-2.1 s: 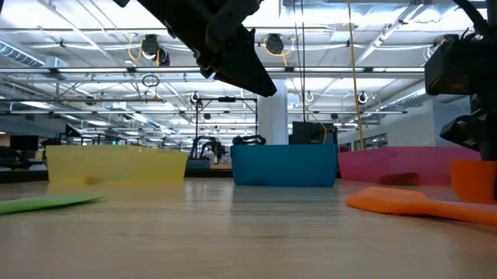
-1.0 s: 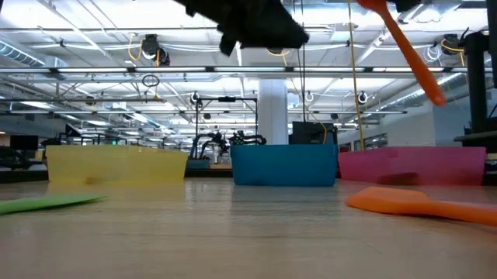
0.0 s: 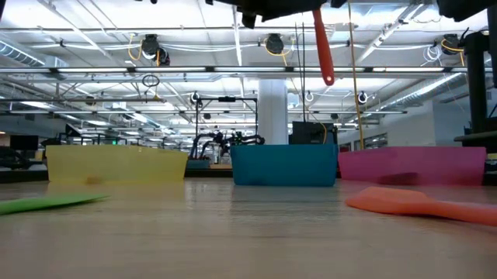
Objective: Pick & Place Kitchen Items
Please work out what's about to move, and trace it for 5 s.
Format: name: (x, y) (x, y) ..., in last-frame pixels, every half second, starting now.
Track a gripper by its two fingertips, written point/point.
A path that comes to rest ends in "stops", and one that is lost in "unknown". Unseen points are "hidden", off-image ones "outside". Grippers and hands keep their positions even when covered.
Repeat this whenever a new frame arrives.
orange spatula: (318, 17) (321, 14) (320, 9) (319, 11) (295, 65) (259, 77) (223, 90) hidden hidden hidden hidden
yellow plastic bin: (116, 164) (116, 164) (116, 164) (116, 164) (116, 164) (116, 164) (116, 164) (119, 164) (124, 165) (129, 165) (132, 165)
robot's left gripper: (318, 2)/outside (310, 23)/(315, 18) (316, 3)/outside (318, 1)/(319, 0) (299, 64)/(300, 63) (287, 80)/(288, 79) (240, 101)/(241, 100) (192, 95)/(193, 95) (160, 121)/(161, 121) (164, 161)/(165, 161) (163, 173)/(165, 174)
robot's right gripper: outside outside outside outside (302, 18)/(297, 28) (316, 63)/(311, 71) (323, 79)/(319, 86) (325, 82)/(321, 89) (325, 82)/(321, 89) (333, 98)/(329, 104) (335, 106)/(332, 112)

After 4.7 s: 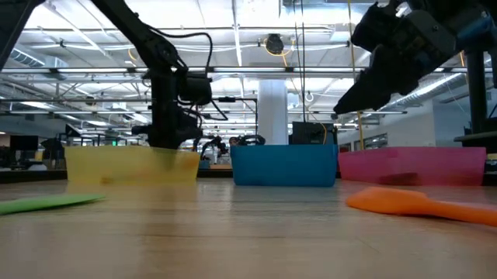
robot's left gripper: (166, 168)/(168, 168) (162, 173)/(164, 174) (161, 172)/(167, 174) (164, 162)/(173, 165) (180, 122)/(191, 120) (191, 106)/(200, 100) (208, 81)/(216, 69) (221, 66)/(230, 52) (225, 62)/(233, 48) stops
robot's right gripper: (336, 107)/(333, 113) (336, 106)/(332, 113) (340, 109)/(335, 114) (337, 94)/(329, 101) (338, 92)/(328, 103) (338, 93)/(329, 104) (353, 105)/(345, 122) (369, 108)/(356, 128) (373, 197)/(373, 204) (351, 182)/(356, 198) (365, 192)/(370, 209)

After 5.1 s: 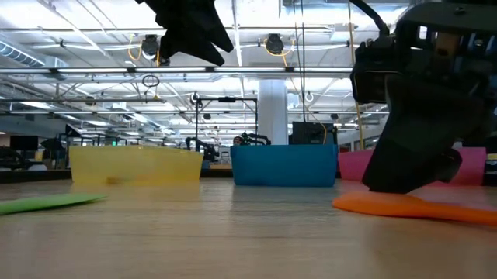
robot's left gripper: (225, 63)/(232, 50) (225, 63)/(232, 50) (232, 65)/(240, 51) (293, 108)/(291, 98) (190, 156)/(195, 144) (91, 166)/(105, 160) (67, 179)/(87, 176) (49, 203)/(70, 205) (30, 205)/(57, 208) (2, 211)/(38, 213) (48, 209)/(67, 209)
robot's right gripper: (367, 194)/(371, 209) (370, 201)/(370, 202) (359, 153)/(359, 153) (443, 128)/(424, 142) (419, 106)/(391, 124) (420, 113)/(389, 131) (391, 119)/(366, 134) (381, 119)/(358, 133) stops

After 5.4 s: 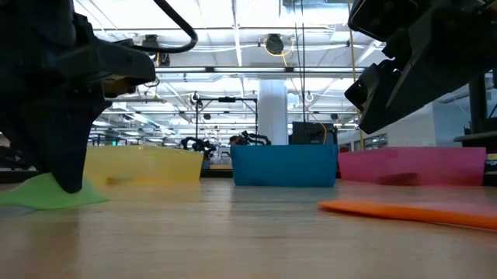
green spatula: (40, 195) (76, 165) (112, 136) (148, 106) (154, 124) (157, 146) (150, 166) (146, 174) hidden hidden hidden
robot's left gripper: (66, 203)/(71, 203) (91, 175)/(92, 174) (162, 120)/(164, 119) (189, 80)/(190, 80) (187, 88)/(189, 88) (182, 128)/(184, 129) (179, 149)/(183, 151) (181, 143)/(190, 146) (183, 144)/(192, 147) (189, 124)/(199, 124) (208, 47)/(217, 40)
robot's right gripper: (382, 118)/(360, 133) (382, 113)/(370, 137) (386, 117)/(364, 134) (384, 112)/(362, 130) (374, 93)/(353, 115) (369, 84)/(348, 107) (366, 76)/(345, 100) (362, 69)/(342, 95) (359, 61)/(338, 88) stops

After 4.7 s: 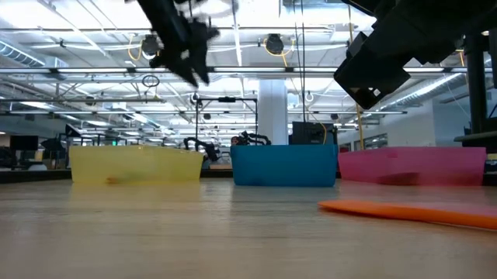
robot's left gripper: (199, 88)/(209, 85) (208, 40)/(216, 31) (212, 62)/(222, 53) (222, 67)/(233, 55) (226, 70)/(236, 62) (253, 75)/(263, 72) (258, 88)/(267, 85) (258, 86)/(267, 81) (256, 81)/(266, 74) (254, 76)/(265, 66) (251, 70)/(261, 57)
robot's right gripper: (358, 58)/(337, 85) (355, 53)/(335, 81) outside/(310, 23) outside/(301, 9) (420, 82)/(390, 119) (465, 170)/(446, 185) (457, 218)/(438, 219) (456, 233)/(425, 229) (477, 261)/(439, 245) (431, 208)/(402, 199) (446, 221)/(415, 214)

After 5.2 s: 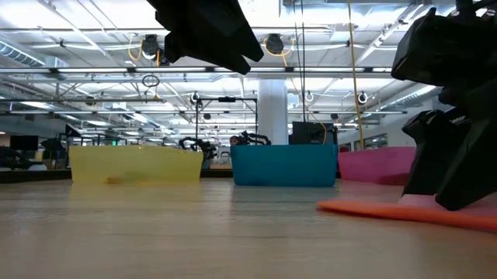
orange silicone spoon: (412, 214) (412, 214) (407, 212) (407, 212) (401, 215) (398, 216) (396, 217) (394, 218) stops
pink spatula: (463, 205) (465, 208) (463, 204) (467, 209) (469, 209) (467, 203) (464, 197) (458, 179) (438, 110) (423, 59) (423, 53)
robot's left gripper: (250, 69)/(261, 56) (250, 69)/(261, 56) (251, 69)/(260, 58) (254, 73)/(263, 64) (255, 79)/(265, 71) (255, 79)/(266, 71) (255, 79)/(266, 69) (254, 78)/(266, 68) (279, 73)/(294, 58) (324, 18)/outside outside
robot's right gripper: (446, 230)/(413, 222) (461, 258)/(435, 246) outside/(490, 269) outside/(479, 224) outside/(489, 272) outside/(476, 270) outside/(491, 258) (465, 154)/(464, 154) (364, 58)/(364, 58) outside outside

